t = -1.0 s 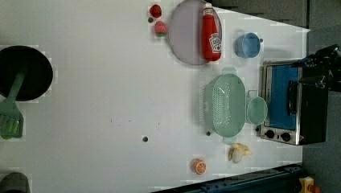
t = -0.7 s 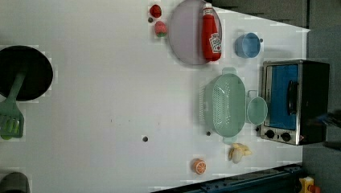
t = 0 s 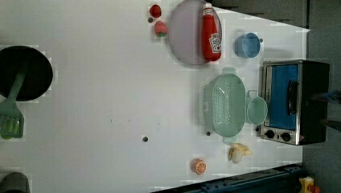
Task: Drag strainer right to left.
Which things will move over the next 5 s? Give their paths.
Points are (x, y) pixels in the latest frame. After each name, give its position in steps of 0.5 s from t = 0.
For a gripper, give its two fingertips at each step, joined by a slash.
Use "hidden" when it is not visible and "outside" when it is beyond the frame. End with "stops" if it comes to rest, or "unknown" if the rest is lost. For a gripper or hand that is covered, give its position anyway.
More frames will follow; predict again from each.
green oval strainer: (225, 106) (225, 106) (225, 106) (225, 106) (222, 107) (218, 105) (203, 104) (189, 104) (175, 105) (163, 102) (154, 100)
black two-finger gripper: (309, 98)/(320, 122) (242, 94)/(254, 115) (226, 90)/(232, 112) (214, 92)/(215, 115) (210, 93)/(212, 116) (204, 93)/(207, 117) (188, 90)/(190, 116) (171, 89)/(173, 115) (156, 93)/(160, 120) (144, 89)/(147, 117) (133, 84)/(137, 113)

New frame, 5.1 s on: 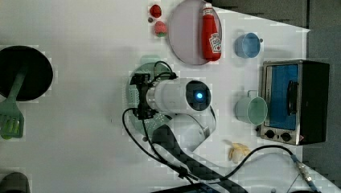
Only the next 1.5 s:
green oval strainer: (151, 99) (139, 102) (138, 104) (137, 105)
black two-finger gripper: (131, 83)/(134, 112) (119, 92)/(125, 120) (138, 88)/(147, 116) (157, 84)/(170, 111)

